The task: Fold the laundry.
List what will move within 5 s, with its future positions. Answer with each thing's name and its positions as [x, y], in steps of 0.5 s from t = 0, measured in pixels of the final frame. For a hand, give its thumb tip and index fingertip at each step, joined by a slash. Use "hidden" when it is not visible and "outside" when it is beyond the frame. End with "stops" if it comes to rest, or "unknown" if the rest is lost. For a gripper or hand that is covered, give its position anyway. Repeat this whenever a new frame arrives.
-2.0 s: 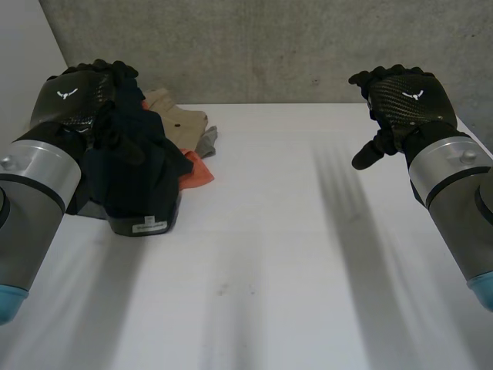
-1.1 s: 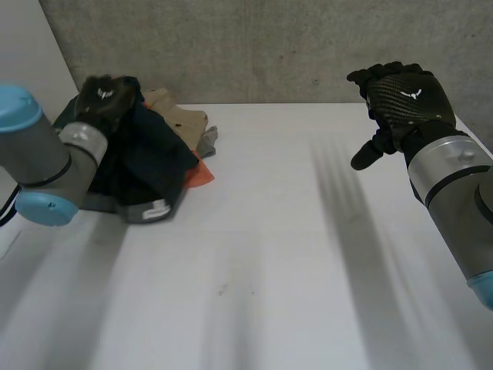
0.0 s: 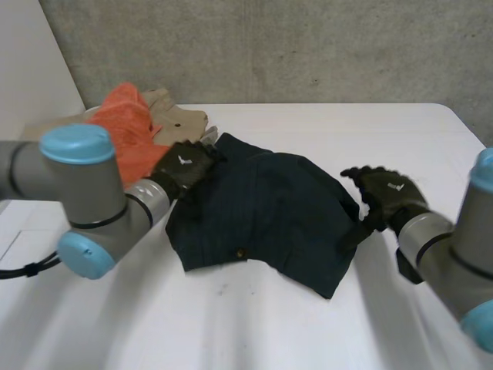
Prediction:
dark navy shorts: [270, 212] [277, 189] [286, 211] [284, 209] [282, 216] [294, 164] [302, 197] [292, 215] [292, 189] [311, 145] [311, 140]
left robot hand: [196, 216]/[224, 158] [225, 208]/[240, 163] [293, 245]/[306, 188] [232, 205]/[244, 126] [209, 213]/[224, 179] [172, 146]/[188, 112] [201, 187]/[222, 151] [216, 221]/[236, 183] [194, 185]/[214, 144] [158, 113]/[177, 76] [177, 115]/[191, 79]
right robot hand: [343, 247]/[343, 173] [344, 158]/[336, 121] [317, 152]/[307, 114] [367, 175]/[357, 109] [319, 268]/[309, 224] [382, 175]/[375, 136] [392, 150]/[377, 116] [387, 197]/[367, 155] [381, 176]/[369, 143] [434, 93]/[414, 62] [428, 96]/[410, 69]

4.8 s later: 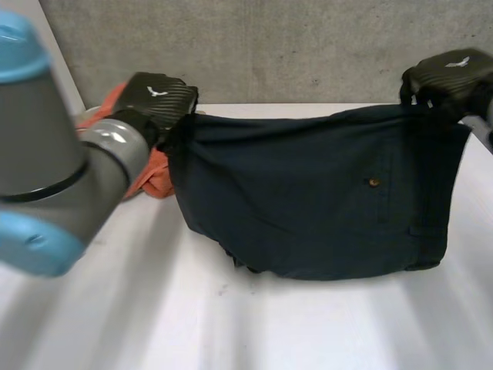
dark navy shorts: [316, 189] [303, 67] [289, 155] [278, 237] [277, 251] [275, 244] [275, 242] [279, 245] [290, 259] [294, 222] [296, 215]
left robot hand: [176, 145]/[193, 109] [178, 69]/[188, 34] [182, 214]/[198, 177] [186, 264]/[211, 191] [199, 218]/[220, 178] [192, 197]/[206, 169] [186, 230]/[202, 197] [184, 293]/[208, 248] [198, 356]/[220, 315] [213, 198]/[225, 169] [210, 167]/[225, 115]
right robot hand: [428, 127]/[405, 100] [428, 48]/[417, 22] [395, 184]/[377, 153] [403, 268]/[373, 230] [399, 276]/[369, 235] [397, 272]/[365, 228] [402, 277]/[368, 232] [410, 288]/[377, 244] [429, 308]/[392, 258] [387, 215]/[367, 181] [379, 230]/[364, 175]

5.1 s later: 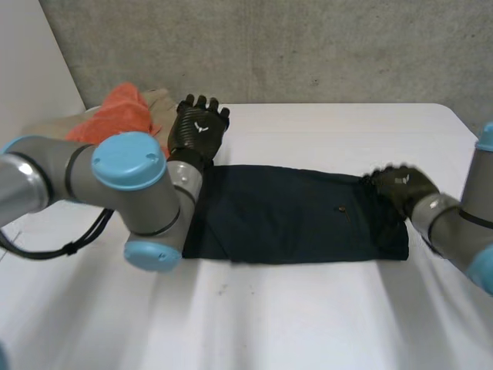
dark navy shorts: [297, 216] [319, 216] [297, 227] [298, 229] [294, 232] [288, 233] [298, 218] [356, 177] [441, 161] [458, 157] [458, 157]
orange towel: [129, 150] [129, 150] [129, 150] [129, 150] [129, 150] [129, 150] [129, 150] [129, 150] [129, 150] [129, 150] [142, 147]
left robot hand: [210, 170]/[226, 112] [205, 179]/[223, 110] [202, 167]/[219, 90] [248, 216]/[259, 151] [259, 223]/[269, 166] [275, 210]/[306, 146] [299, 205]/[351, 129] [304, 199]/[357, 116] [302, 189]/[356, 103] [179, 137]/[196, 64] [132, 117]/[140, 76]
right robot hand: [380, 240]/[365, 179] [351, 213]/[329, 169] [258, 235]/[237, 193] [320, 236]/[301, 180] [347, 232]/[326, 170] [342, 250]/[324, 185] [347, 240]/[335, 186] [389, 181]/[381, 148] outside [402, 191]/[372, 127] [401, 226]/[368, 162]

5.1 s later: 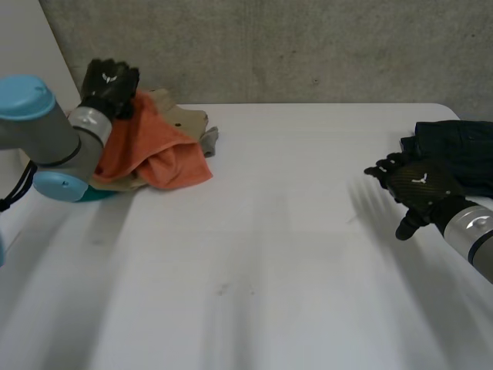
orange towel: [145, 146] [246, 204] [241, 203] [235, 202] [234, 198] [243, 187] [265, 195] [266, 197] [264, 198] [266, 197] [273, 189]
left robot hand: [128, 116]/[136, 81] [276, 206]/[289, 177] [216, 200]/[231, 172] [156, 194]/[173, 166] [113, 172]/[130, 146] [94, 127]/[108, 104] [152, 224]/[169, 185] [162, 234]/[180, 197] [164, 233]/[180, 195] [164, 208]/[172, 183] [148, 180]/[159, 156]
right robot hand: [401, 235]/[367, 171] [394, 200]/[374, 128] [378, 229]/[353, 164] [363, 259]/[333, 199] [367, 244]/[337, 196] [399, 166]/[380, 135] [391, 166]/[378, 147] [387, 185]/[374, 166] [383, 196]/[369, 178] [381, 201]/[367, 183] [395, 180]/[381, 160]

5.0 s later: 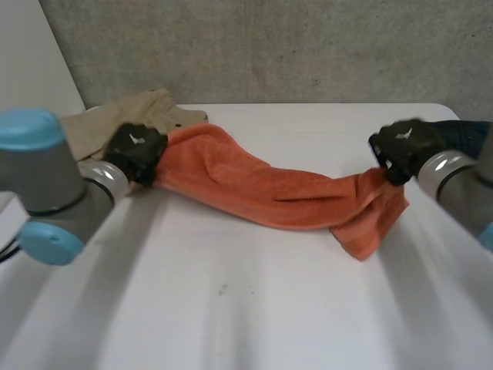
orange towel: [273, 189] [297, 200] [308, 101] [300, 132] [295, 178] [295, 192] [293, 217] [300, 238] [302, 231] [304, 224] [320, 224]
left robot hand: [148, 180]/[159, 156] [126, 154]/[134, 133] [128, 73]/[136, 54] [145, 130]/[153, 107] [156, 178]/[164, 152] [137, 208]/[147, 183] [104, 271]/[119, 245] [131, 225]/[145, 196] [149, 213]/[166, 167] [166, 203]/[186, 140] [153, 202]/[171, 134]
right robot hand: [395, 180]/[381, 160] [467, 146]/[447, 125] [475, 62]/[464, 42] [438, 145]/[427, 118] [427, 235]/[406, 195] outside outside [475, 227]/[448, 200] [464, 233]/[437, 194] [452, 239]/[424, 188] [423, 204]/[392, 161]

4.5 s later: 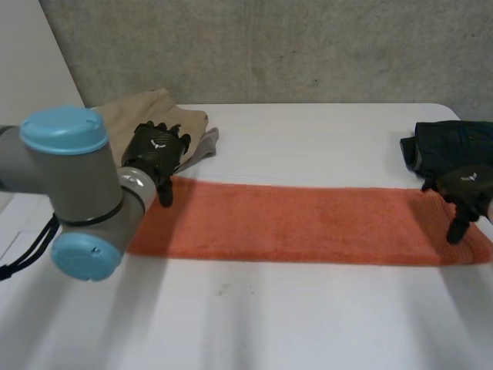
orange towel: [304, 224] [320, 224] [335, 224] [287, 231] [290, 233] [273, 237] [263, 238] [255, 240] [262, 224] [294, 176] [326, 127]
left robot hand: [166, 203]/[186, 140] [153, 202]/[171, 134] [139, 201]/[156, 128] [143, 208]/[160, 134] [159, 211]/[179, 136] [180, 195]/[200, 118] [227, 226]/[238, 157] [230, 242]/[243, 177] [214, 224]/[238, 154] [230, 203]/[265, 128] [246, 182]/[291, 102]
right robot hand: [452, 239]/[424, 188] [423, 204]/[392, 161] [394, 170]/[360, 135] [317, 223]/[274, 170] [364, 226]/[337, 187] [313, 227]/[283, 166] [301, 232]/[275, 163] [312, 239]/[289, 174] [318, 225]/[293, 163] [335, 178]/[316, 125] [353, 131]/[339, 86]

